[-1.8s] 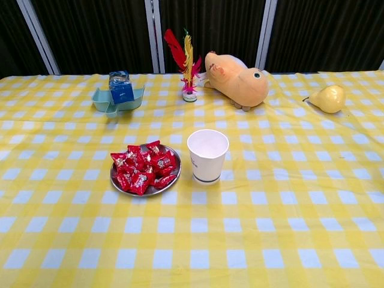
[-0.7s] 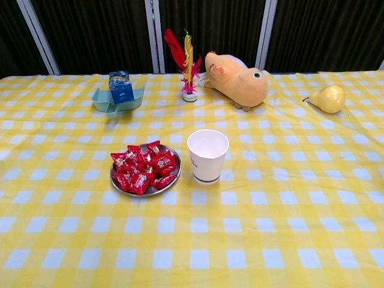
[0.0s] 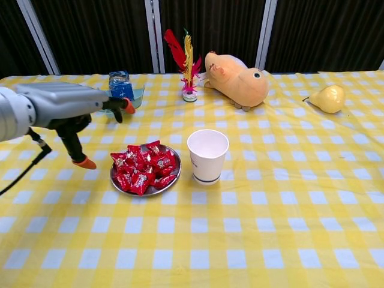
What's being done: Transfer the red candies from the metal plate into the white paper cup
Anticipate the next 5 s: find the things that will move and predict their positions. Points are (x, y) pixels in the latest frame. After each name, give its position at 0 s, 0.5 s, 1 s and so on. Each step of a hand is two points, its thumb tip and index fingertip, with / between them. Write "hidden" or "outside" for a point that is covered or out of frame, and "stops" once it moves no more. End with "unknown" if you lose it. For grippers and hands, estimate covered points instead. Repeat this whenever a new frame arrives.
red wrapped candy: (124, 181) (124, 181) (123, 182) (91, 184) (71, 186) (71, 186) hidden hidden hidden hidden (71, 186)
red wrapped candy: (147, 161) (147, 161) (147, 164) (144, 157) (143, 138) (176, 115) (205, 110) (211, 125) (207, 145) (204, 160) (206, 160)
red wrapped candy: (128, 170) (128, 170) (127, 172) (126, 168) (126, 153) (158, 134) (190, 131) (195, 143) hidden hidden hidden
red wrapped candy: (163, 161) (163, 161) (164, 162) (171, 159) (175, 158) stops
red wrapped candy: (140, 183) (140, 183) (141, 184) (136, 186) (133, 187) stops
left robot hand: (95, 167)/(134, 112) (141, 182)/(169, 146) (136, 186)/(161, 157) (140, 172)/(153, 155) (147, 149)/(150, 139) (182, 127)/(183, 116) (212, 121)/(212, 110) (217, 135)/(217, 125) (215, 144)/(216, 130) (212, 140)/(217, 120) (183, 132)/(193, 105)

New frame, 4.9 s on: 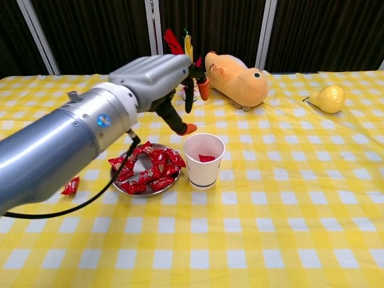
red wrapped candy: (71, 186) (71, 186) (73, 185) (75, 185) (73, 181) (90, 150) (163, 125) (209, 136) (209, 151) (209, 157) (209, 157)
left robot hand: (196, 127)/(205, 100) (95, 167)/(112, 140) (76, 182)/(93, 159) (69, 191)/(82, 175) (73, 183)/(80, 178) (89, 152)/(96, 147) (163, 127)/(169, 122) (210, 139)/(214, 133) (208, 149)/(214, 137) (176, 150)/(190, 118) (145, 167)/(166, 126)

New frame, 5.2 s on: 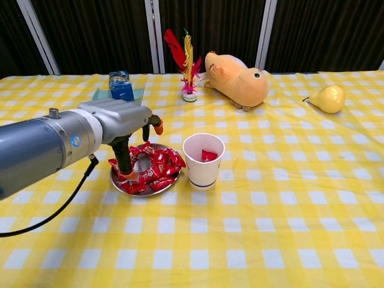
red wrapped candy: (149, 175) (148, 175) (145, 170) (145, 146) (166, 123) (202, 136) (204, 155) (199, 158) stops
red wrapped candy: (175, 158) (173, 159) (170, 158) (167, 157) (167, 157) (167, 157) (167, 157) (167, 157) (167, 157) (167, 157) (165, 162)
red wrapped candy: (162, 183) (162, 183) (161, 183) (160, 184) (160, 184) (160, 184) (160, 184) (160, 184) (160, 184) (160, 184) (170, 178)
left robot hand: (137, 177)/(160, 134) (143, 183)/(160, 152) (147, 182)/(156, 163) (149, 160)/(153, 151) (171, 138)/(175, 130) (204, 144)/(207, 134) (215, 151)/(221, 136) (183, 149)/(195, 121) (152, 163)/(168, 129) (148, 178)/(162, 147) (161, 181)/(170, 161)

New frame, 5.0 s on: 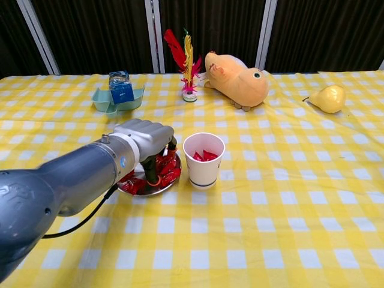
metal plate: (146, 170) (139, 178) stops
red wrapped candy: (165, 162) (154, 160) (151, 133) (190, 122) (199, 146) (198, 151) stops
red wrapped candy: (133, 186) (132, 191) (132, 191) (132, 191) (132, 191) (132, 191) (132, 191) (132, 191) (132, 191) (133, 190) (135, 178)
red wrapped candy: (170, 178) (151, 189) (151, 189) (151, 189) (151, 189) (151, 189) (151, 189) (151, 189) (151, 189) (149, 192) (149, 192)
red wrapped candy: (169, 168) (163, 178) (163, 178) (163, 178) (163, 178) (163, 178) (163, 178) (163, 178) (163, 178) (160, 181) (160, 181)
left robot hand: (161, 181)/(170, 161) (152, 169)/(157, 160) (150, 142)/(154, 133) (191, 132)/(194, 123) (200, 150)/(204, 138) (201, 138)/(209, 117) (175, 146)/(189, 119) (130, 186)/(154, 152) (131, 199)/(148, 172) (136, 200)/(146, 183) (143, 182)/(143, 179)

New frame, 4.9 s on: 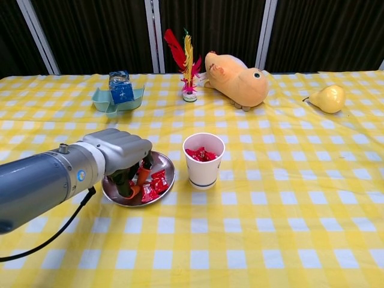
red wrapped candy: (131, 185) (149, 153) (202, 130) (214, 152) stops
red wrapped candy: (149, 192) (149, 192) (149, 192) (149, 192) (149, 192) (149, 192) (149, 192) (149, 192) (147, 193) (142, 191) (138, 190)
red wrapped candy: (160, 181) (160, 181) (160, 181) (160, 181) (160, 181) (160, 181) (160, 181) (160, 181) (158, 185) (155, 190) (155, 190)
left robot hand: (139, 189)/(139, 185) (158, 156)/(157, 154) (211, 133)/(209, 130) (230, 150)/(233, 137) (208, 137)/(215, 118) (154, 134)/(165, 112) (135, 163)/(146, 140) (138, 185)/(154, 159) (143, 199)/(159, 173) (141, 200)/(155, 179) (136, 198)/(146, 184)

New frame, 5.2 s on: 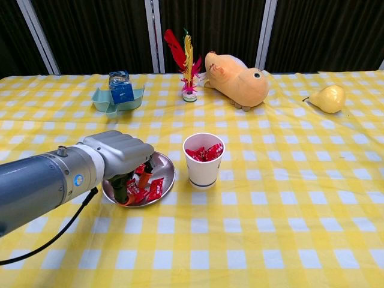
red wrapped candy: (137, 191) (136, 187) (156, 136) (203, 129) (207, 146) stops
red wrapped candy: (155, 189) (154, 189) (154, 189) (154, 189) (154, 189) (154, 189) (154, 189) (155, 189) (156, 189) (158, 176) (186, 128)
left robot hand: (134, 198)/(141, 188) (134, 191)/(139, 184) (155, 140)/(159, 134) (203, 132)/(205, 126) (203, 145)/(208, 133) (178, 140)/(191, 116) (130, 174)/(145, 152) (135, 193)/(149, 172) (148, 197)/(160, 180) (153, 182)/(159, 172) (181, 134)/(187, 122)

